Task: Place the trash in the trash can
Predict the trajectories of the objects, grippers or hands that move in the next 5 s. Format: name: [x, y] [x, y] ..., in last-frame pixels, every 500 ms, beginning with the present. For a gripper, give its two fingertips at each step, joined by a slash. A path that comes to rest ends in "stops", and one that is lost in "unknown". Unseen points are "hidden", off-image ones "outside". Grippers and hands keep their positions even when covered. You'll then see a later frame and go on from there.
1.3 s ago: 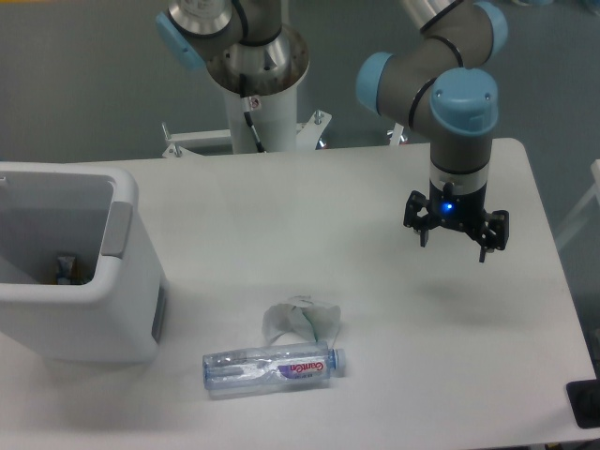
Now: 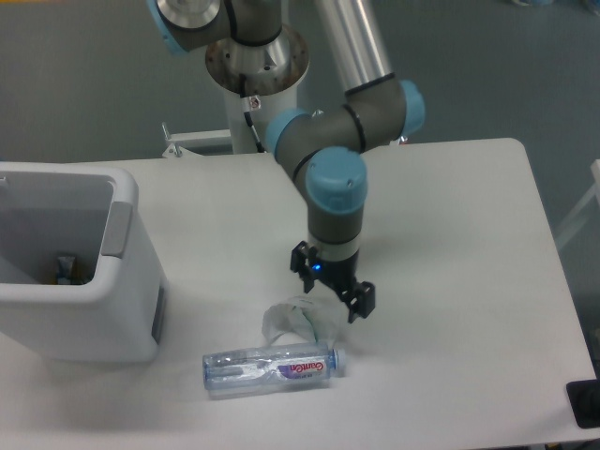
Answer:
crumpled translucent plastic wrapper: [301, 322] [290, 327] [293, 322] [283, 314] [221, 290] [124, 258] [65, 250] [80, 277] [79, 282] stops
clear plastic water bottle: [273, 369] [273, 369] [275, 376] [277, 382] stops
gripper: [348, 319]/[308, 291] [312, 327]/[280, 301] [295, 315]/[293, 313] [266, 302]/[266, 302] [195, 286]/[195, 286] [84, 224]/[84, 224] [22, 219]/outside [62, 235]/[21, 190] [257, 312]/[198, 278] [295, 370]/[246, 334] [265, 391]/[227, 354]

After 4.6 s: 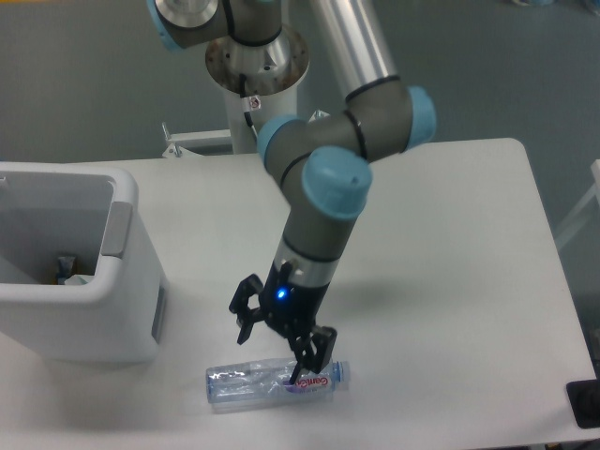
clear plastic water bottle: [277, 382] [277, 382] [277, 382] [287, 375] [298, 369] [299, 362] [292, 355] [198, 322] [105, 275] [46, 252] [52, 267]
gripper: [290, 377]/[242, 340] [260, 392]/[224, 354] [240, 398]/[212, 358] [244, 414]/[216, 373] [247, 407]/[234, 387] [298, 401]/[280, 383] [276, 391]/[245, 374] [158, 344]/[119, 320] outside outside [0, 289]/outside

